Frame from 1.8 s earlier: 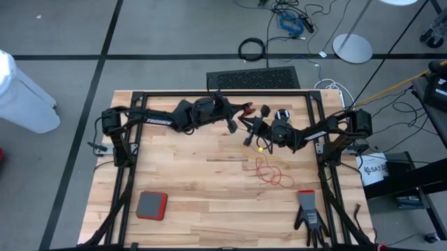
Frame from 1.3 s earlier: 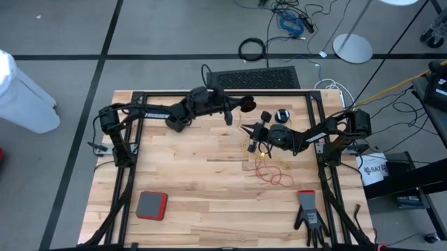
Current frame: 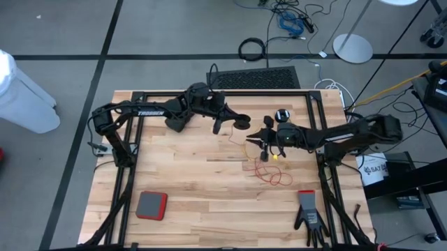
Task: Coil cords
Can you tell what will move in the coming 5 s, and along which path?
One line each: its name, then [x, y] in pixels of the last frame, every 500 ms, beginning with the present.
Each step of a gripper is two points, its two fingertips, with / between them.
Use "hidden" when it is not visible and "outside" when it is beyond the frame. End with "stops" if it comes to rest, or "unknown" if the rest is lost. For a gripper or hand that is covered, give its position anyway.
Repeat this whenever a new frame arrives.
black spool of red wire: [242, 123] [242, 123] [242, 124] [242, 124] [234, 136] [230, 136] [229, 133] [229, 133] [227, 129] [225, 130] [223, 130]
robot's left gripper: [239, 116]/[239, 116] [239, 117]/[239, 117] [239, 117]/[239, 117] [239, 117]/[239, 117] [234, 130]/[234, 130] [224, 134]/[224, 134] [229, 129]/[229, 129] [229, 127]/[229, 127] [226, 124]/[226, 124] [232, 123]/[232, 123] [223, 125]/[223, 125]
robot's right gripper: [247, 139]/[247, 137] [247, 149]/[247, 143] [242, 149]/[242, 145] [242, 147]/[242, 147] [248, 137]/[248, 137] [250, 131]/[250, 131] [251, 129]/[251, 129] [255, 131]/[255, 131] stops

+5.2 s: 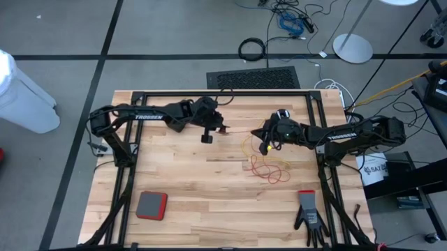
black spool of red wire: [222, 130] [228, 127] [238, 117] [243, 116] [243, 121] [240, 126] [233, 130] [232, 130] [238, 128] [245, 127] [244, 128]
robot's left gripper: [222, 126]/[222, 126] [228, 125]/[228, 125] [238, 114]/[238, 114] [241, 109]/[241, 109] [240, 113]/[240, 113] [238, 124]/[238, 124] [236, 129]/[236, 129] [235, 130]/[235, 130] [242, 125]/[242, 125] [244, 122]/[244, 122] [247, 118]/[247, 118]
robot's right gripper: [252, 132]/[252, 132] [249, 129]/[249, 129] [246, 124]/[246, 124] [236, 127]/[236, 127] [235, 131]/[235, 131] [235, 133]/[235, 133] [235, 134]/[235, 134] [231, 134]/[231, 134] [231, 136]/[231, 136] [235, 145]/[235, 145] [237, 143]/[237, 143]

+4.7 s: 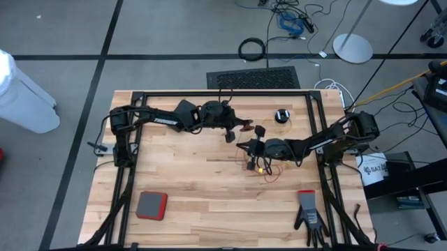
black spool of red wire: [247, 126] [242, 130] [236, 133] [234, 135] [240, 129] [238, 128] [240, 129] [240, 131] [240, 132] [230, 128] [226, 125]
thin red wire: [260, 165] [260, 165] [261, 166] [261, 166] [262, 165] [261, 165] [261, 165] [261, 165] [261, 165] [259, 162] [254, 157]
robot's left gripper: [244, 121]/[244, 121] [248, 118]/[248, 118] [234, 126]/[234, 126] [232, 130]/[232, 130] [238, 123]/[238, 124] [237, 122]/[237, 122] [237, 125]/[237, 125] [238, 126]/[238, 126] [238, 128]/[238, 128] [229, 123]/[229, 123] [226, 121]/[226, 121]
robot's right gripper: [237, 146]/[237, 146] [239, 141]/[239, 141] [242, 142]/[242, 142] [245, 136]/[245, 136] [246, 133]/[246, 133] [248, 145]/[249, 141] [249, 147]/[250, 143] [248, 145]/[249, 142] [251, 139]/[251, 138] [246, 135]/[246, 135] [244, 135]/[244, 135]

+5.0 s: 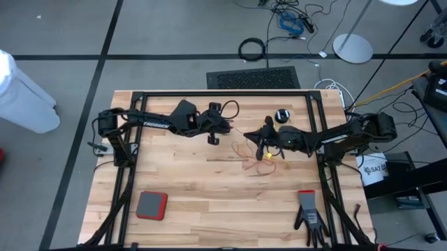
black spool of red wire: [226, 125] [236, 123] [245, 121] [249, 121] [249, 121] [251, 122] [252, 116] [252, 111] stops
robot's left gripper: [226, 121]/[226, 121] [236, 119]/[236, 119] [245, 118]/[245, 118] [245, 116]/[245, 116] [245, 122]/[245, 122] [248, 120]/[248, 120] [247, 112]/[247, 112] [246, 106]/[246, 106] stops
robot's right gripper: [244, 135]/[244, 135] [237, 138]/[237, 138] [238, 137]/[238, 137] [237, 137]/[237, 137] [237, 140]/[237, 140] [237, 140]/[237, 140] [238, 140]/[239, 136] [241, 142]/[242, 138] [254, 133]/[256, 130] [258, 131]/[261, 128] [258, 130]/[259, 129]

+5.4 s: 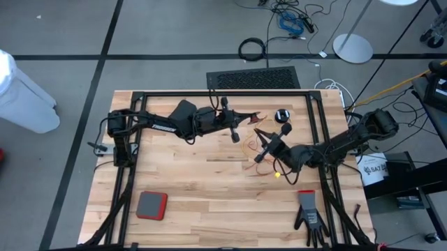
black spool of red wire: [254, 118] [253, 121] [252, 123] [254, 122] [255, 125] [254, 126] [252, 128] [250, 132] [250, 130] [251, 125] [252, 123]
robot's left gripper: [250, 114]/[250, 114] [249, 117]/[249, 117] [249, 119]/[249, 119] [250, 118]/[250, 118] [251, 121]/[251, 121] [251, 122]/[251, 122] [251, 122]/[251, 122] [247, 125]/[247, 125] [247, 130]/[247, 130] [247, 123]/[247, 123] [248, 117]/[248, 117]
robot's right gripper: [255, 129]/[255, 129] [241, 138]/[241, 138] [236, 141]/[236, 141] [242, 145]/[242, 145] [241, 136]/[241, 136] [238, 133]/[238, 133] [236, 135]/[236, 135] [237, 135]/[237, 135] [236, 138]/[236, 138] [242, 138]/[245, 132] [243, 146]/[248, 139]

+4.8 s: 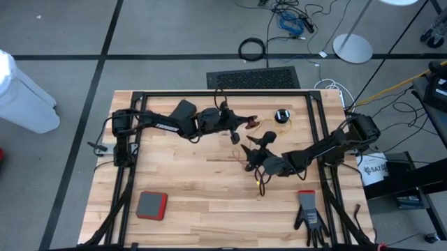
black spool of red wire: [252, 122] [252, 124] [252, 126] [252, 125] [253, 122] [255, 119] [256, 119] [258, 123] [258, 127] [258, 132] [257, 139]
robot's left gripper: [248, 119]/[248, 119] [248, 117]/[248, 117] [249, 122]/[249, 122] [249, 124]/[249, 124] [250, 120]/[250, 120] [251, 114]/[251, 114] [252, 116]/[252, 116] [253, 121]/[253, 121] [254, 123]/[254, 123] [254, 127]/[254, 127] [254, 134]/[254, 134]
robot's right gripper: [242, 144]/[247, 137] [248, 147]/[253, 142] [255, 147]/[258, 145] [249, 146]/[249, 146] [247, 147]/[247, 147] [246, 148]/[247, 146] [258, 148]/[260, 145] [263, 137]/[266, 135] [269, 135]/[271, 133] [267, 138]/[269, 136] [264, 138]/[266, 136]

